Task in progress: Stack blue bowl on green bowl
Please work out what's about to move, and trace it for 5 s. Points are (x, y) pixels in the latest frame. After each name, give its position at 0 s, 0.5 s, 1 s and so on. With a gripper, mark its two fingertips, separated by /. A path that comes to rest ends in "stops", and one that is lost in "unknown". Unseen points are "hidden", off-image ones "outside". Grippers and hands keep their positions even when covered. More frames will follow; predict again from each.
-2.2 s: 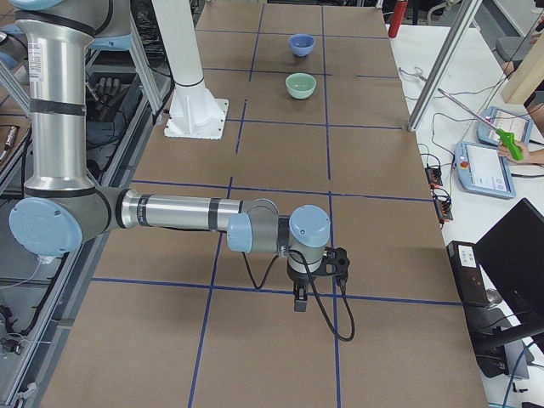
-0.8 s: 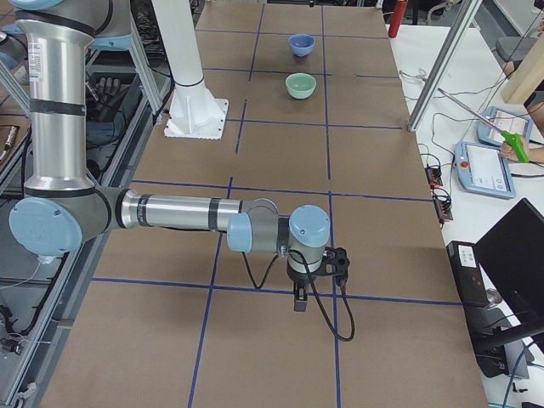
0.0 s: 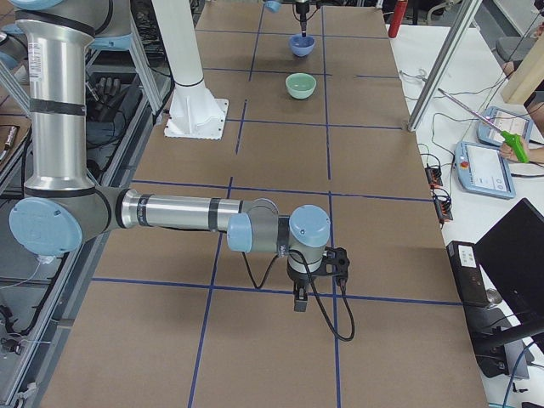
blue bowl: (301, 45) (299, 44) (298, 42) (298, 38) (303, 25) (309, 12) (309, 30) (306, 57) (303, 70) stops
robot's left gripper: (300, 35)/(301, 42) (298, 40)/(298, 46) (298, 44)/(298, 45) (294, 36)/(294, 36) (304, 10)/(304, 10) (306, 3)/(306, 3) (302, 31)/(302, 31) (300, 60)/(300, 60) (297, 72)/(297, 72) stops

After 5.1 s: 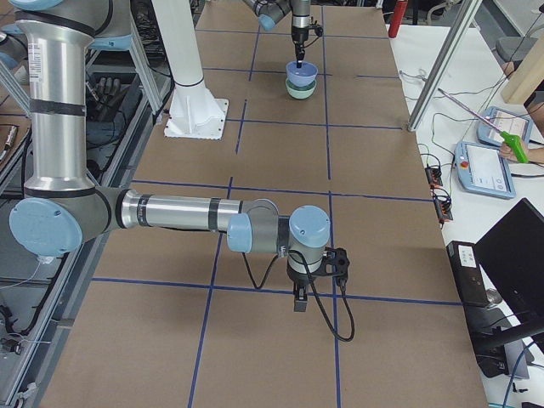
robot's left gripper: (296, 71)/(296, 72) (296, 71)/(297, 73) (296, 65)/(298, 71) (309, 46)/(309, 52) (324, 11)/(320, 20) outside outside/(308, 0) outside/(300, 3) stops

